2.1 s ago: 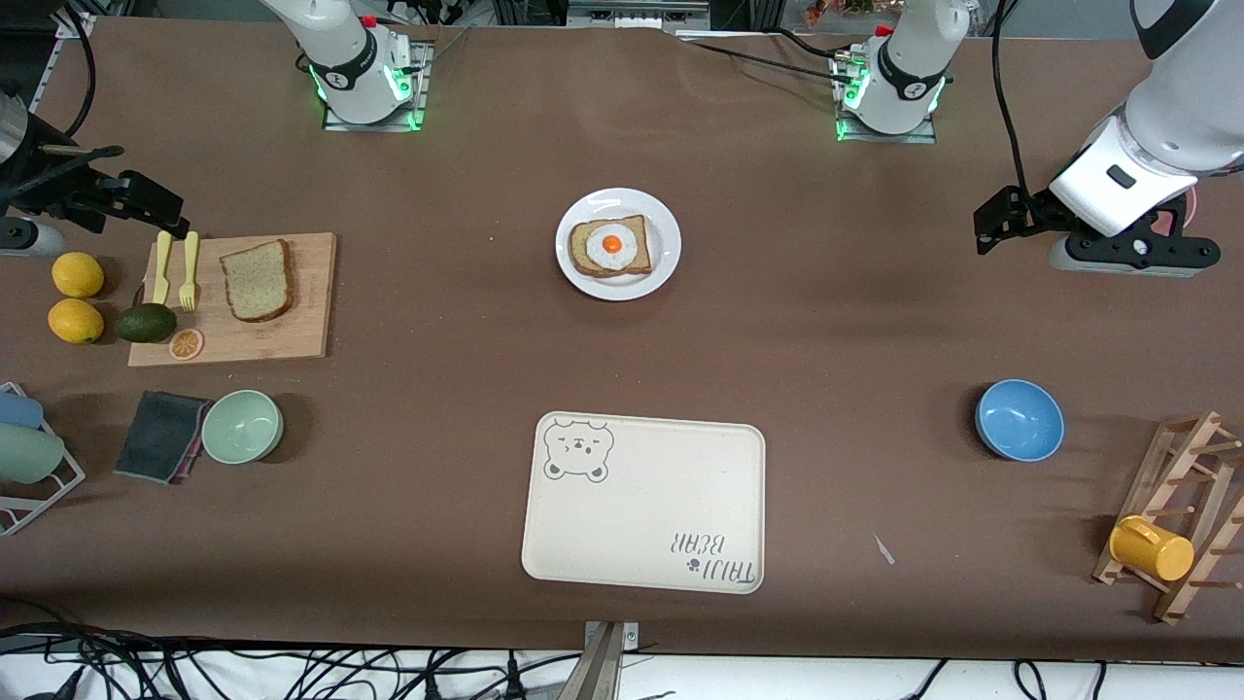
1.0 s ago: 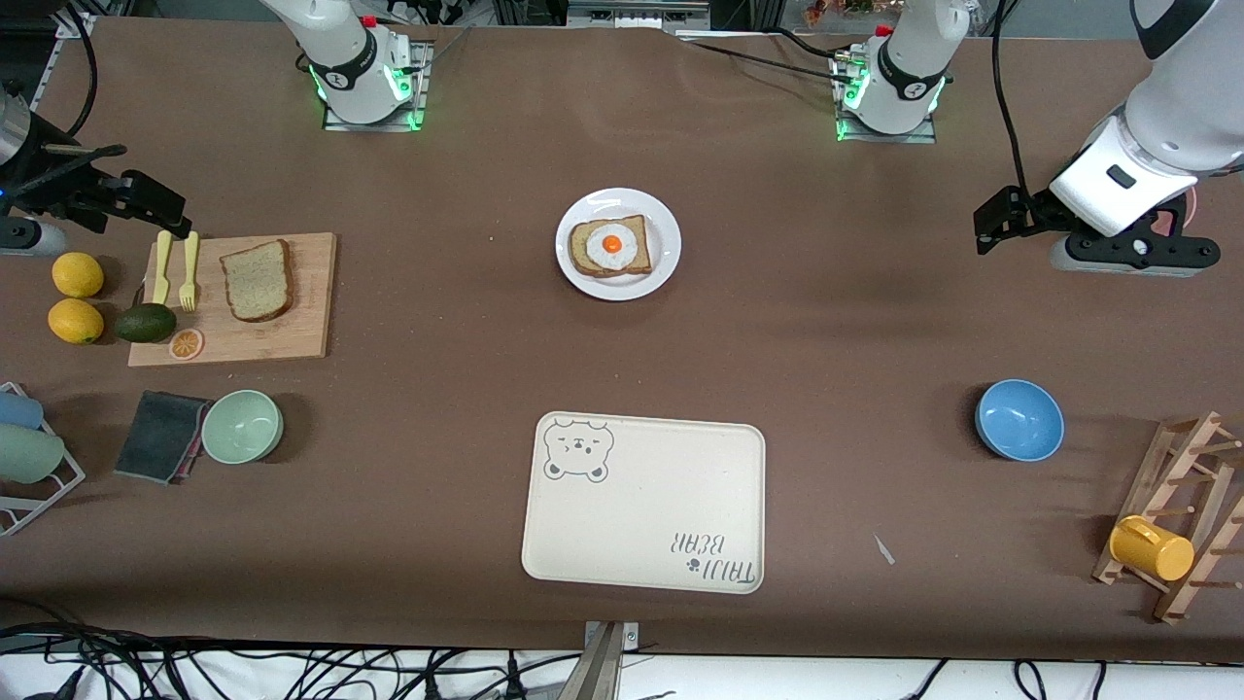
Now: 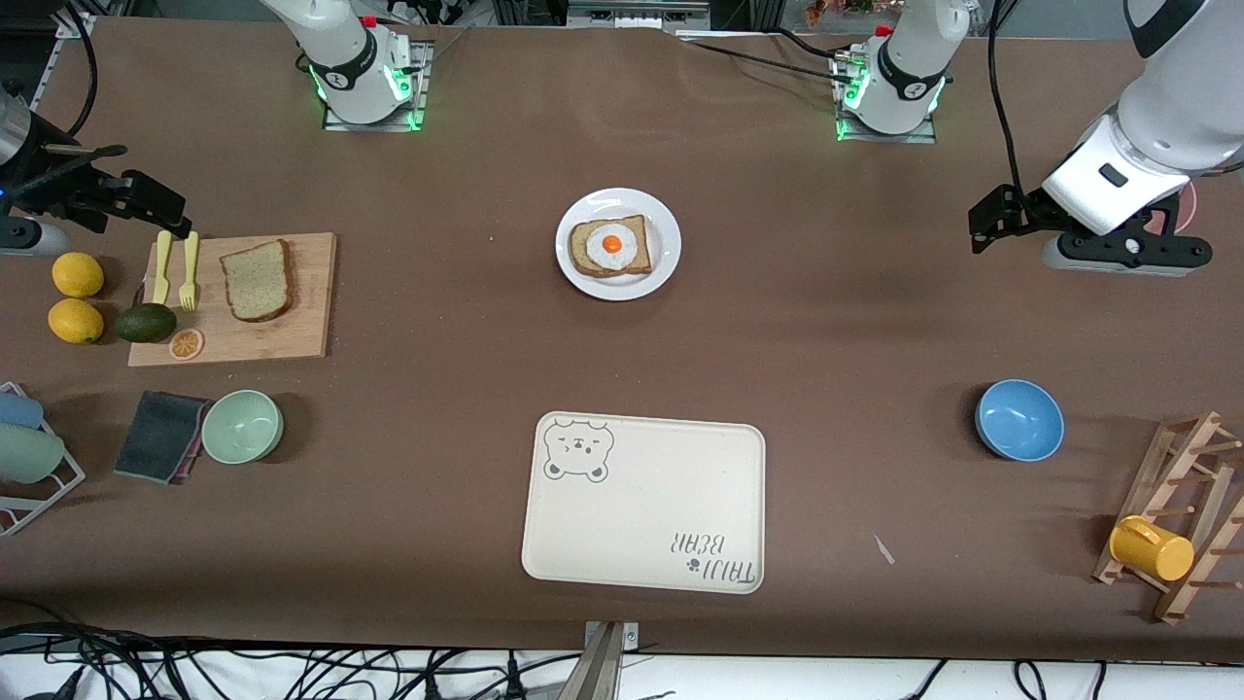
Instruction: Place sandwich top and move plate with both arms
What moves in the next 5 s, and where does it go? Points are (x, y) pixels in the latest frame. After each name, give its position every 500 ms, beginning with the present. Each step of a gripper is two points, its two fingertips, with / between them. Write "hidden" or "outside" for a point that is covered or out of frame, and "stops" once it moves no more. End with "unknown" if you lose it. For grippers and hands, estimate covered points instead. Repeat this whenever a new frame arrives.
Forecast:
robot's right gripper: (108, 226)/(185, 231) (108, 226)/(185, 231) (108, 226)/(185, 231) (108, 226)/(185, 231) (109, 226)/(185, 231) (118, 229)/(194, 233) (181, 257)/(255, 257) (217, 286)/(283, 283) (238, 286)/(295, 281) (249, 281)/(300, 277) (264, 285)/(295, 282)

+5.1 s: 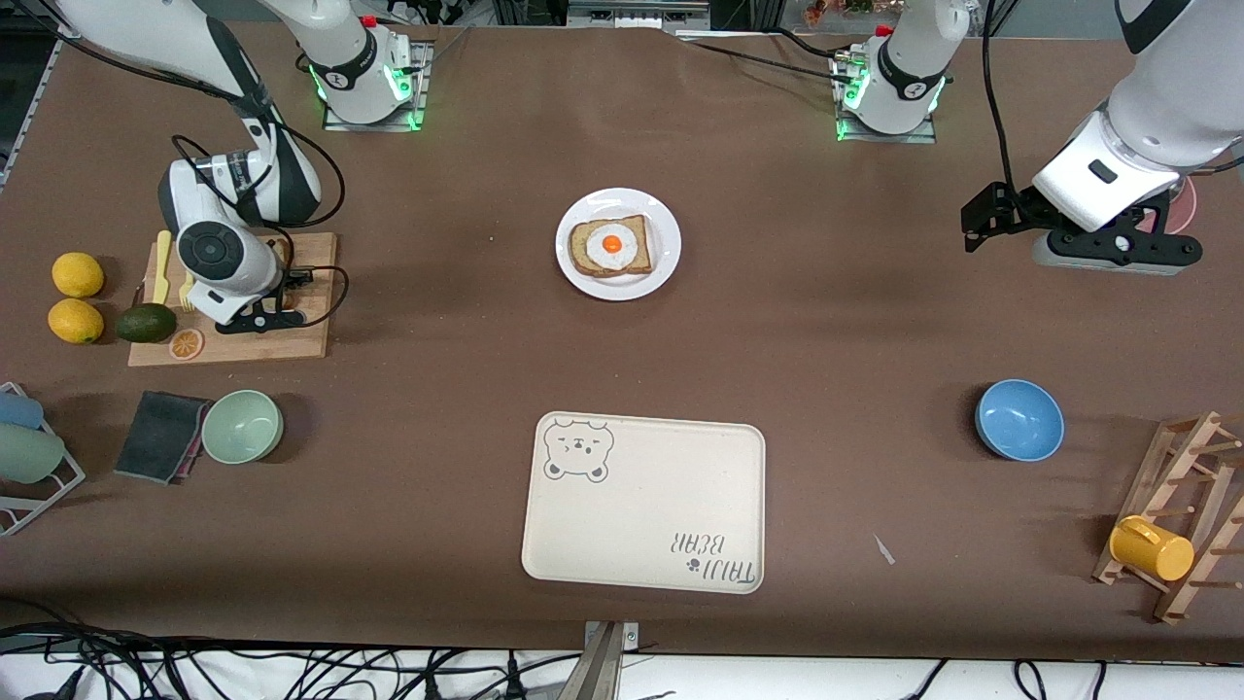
plain bread slice: (257, 280) (254, 279) (253, 278) hidden (503, 229) (543, 230) (587, 231) (599, 232) stops
robot's left gripper: (970, 244)/(1048, 251) (970, 244)/(1048, 251) (970, 244)/(1048, 251) (970, 244)/(1048, 251) (971, 244)/(1048, 251) (971, 244)/(1048, 251) (973, 245)/(1051, 252) (973, 245)/(1051, 252) (971, 244)/(1048, 251) (956, 237)/(1030, 245) (917, 244)/(982, 256)
robot's right gripper: (267, 285)/(289, 283) (272, 285)/(279, 285) (256, 281)/(262, 281) (296, 272)/(303, 272) (461, 236)/(467, 236) (569, 222)/(574, 222) (609, 226)/(614, 226) (616, 227)/(631, 227) (615, 232)/(666, 231) (598, 241)/(653, 240) (518, 245)/(580, 245)

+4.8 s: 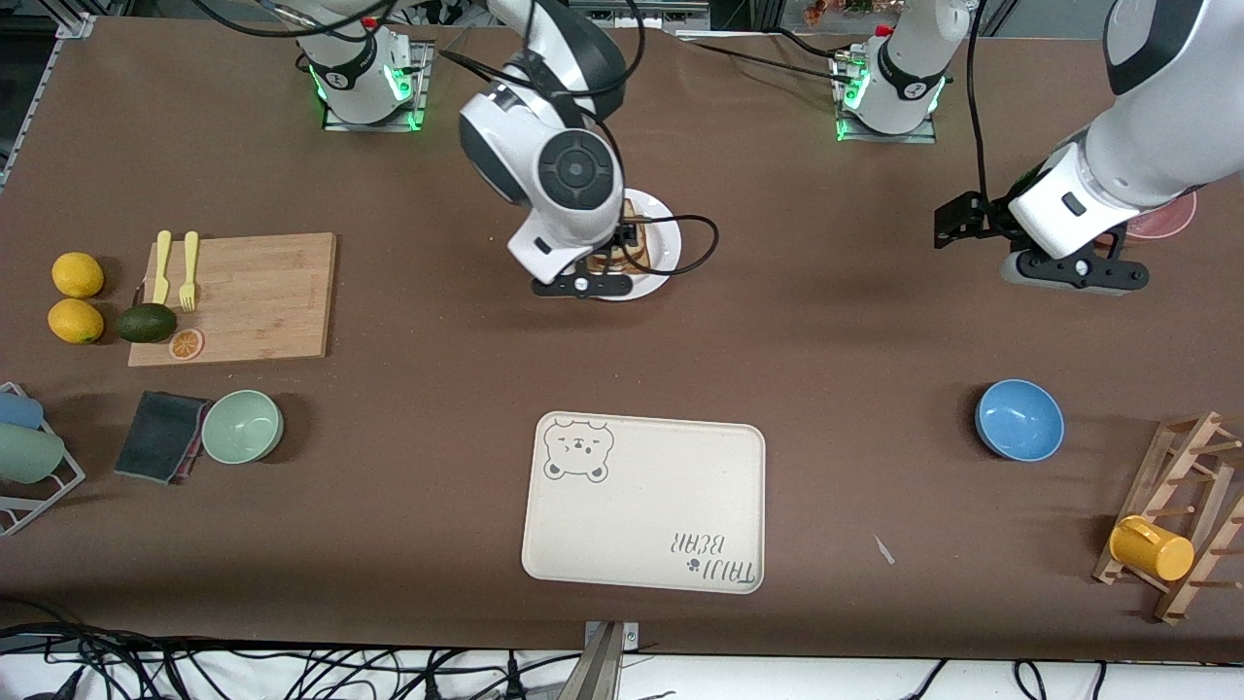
plain bread slice: (608, 231) (608, 231) (608, 231) (608, 231) (608, 231) (608, 231) (608, 231) (608, 231) (609, 265) (610, 306) (610, 348)
white round plate: (618, 243) (618, 243) (618, 243) (618, 243) (618, 243) (618, 243) (618, 243) (618, 243) (619, 277) (620, 318) (622, 359)
bread slice with fried egg: (610, 245) (610, 245) (610, 245) (610, 245) (610, 245) (610, 245) (610, 245) (610, 245) (611, 279) (613, 321) (614, 363)
robot's left gripper: (939, 240)/(1009, 249) (857, 261)/(910, 276) (768, 278)/(808, 300) (714, 272)/(741, 299) (693, 267)/(711, 291) (665, 255)/(683, 278) (665, 262)/(671, 271) (663, 261)/(665, 264) (662, 261)/(663, 263) (667, 287)/(668, 288) (677, 359)/(678, 360)
robot's right gripper: (552, 243)/(612, 243) (438, 258)/(505, 257) (272, 243)/(344, 246) (149, 235)/(224, 239) (135, 238)/(211, 239) stops

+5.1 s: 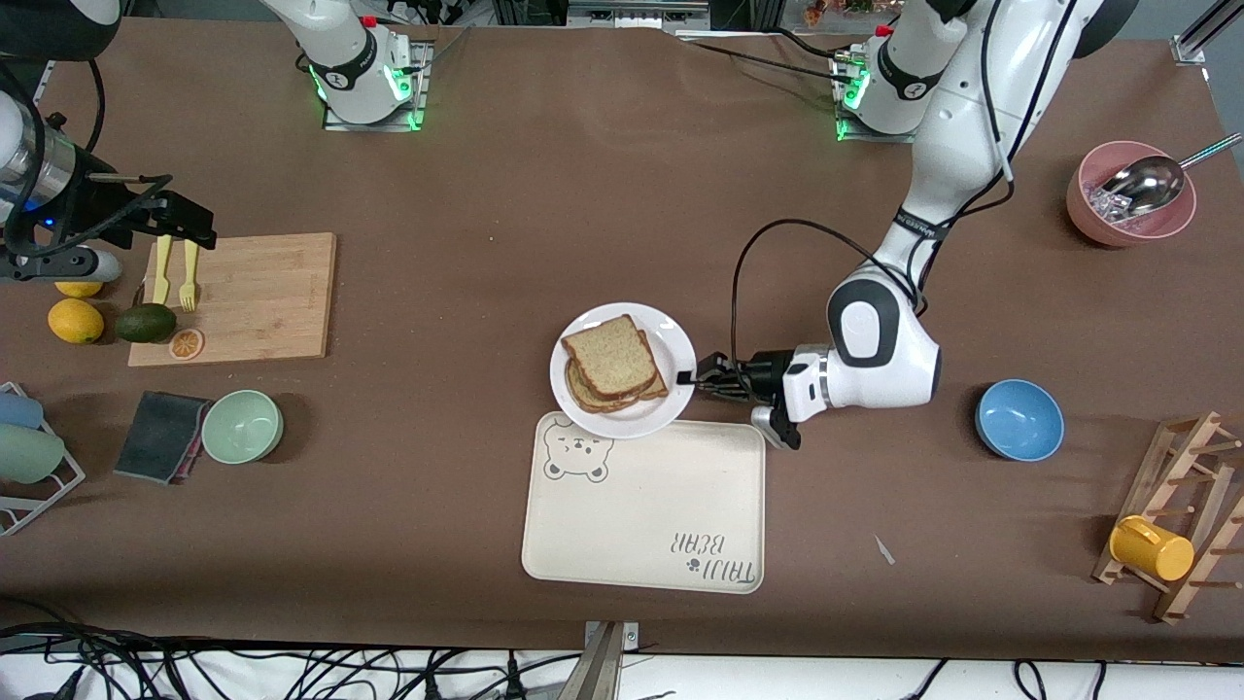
plain bread slice: (610, 358) (618, 430) (625, 465) (629, 482) stops
white round plate: (622, 369) (629, 440) (636, 474) (640, 489) stops
bread slice with fried egg: (614, 373) (621, 446) (629, 480) (633, 495) stops
robot's left gripper: (678, 376)/(679, 377) (685, 439)/(686, 440) (694, 476)/(695, 476) (692, 480)/(696, 481) (691, 476)/(712, 485) (722, 452)/(754, 470) (807, 406)/(856, 432) (896, 340)/(965, 366) (942, 264)/(1020, 288) (973, 272)/(1050, 286) (998, 262)/(1076, 274)

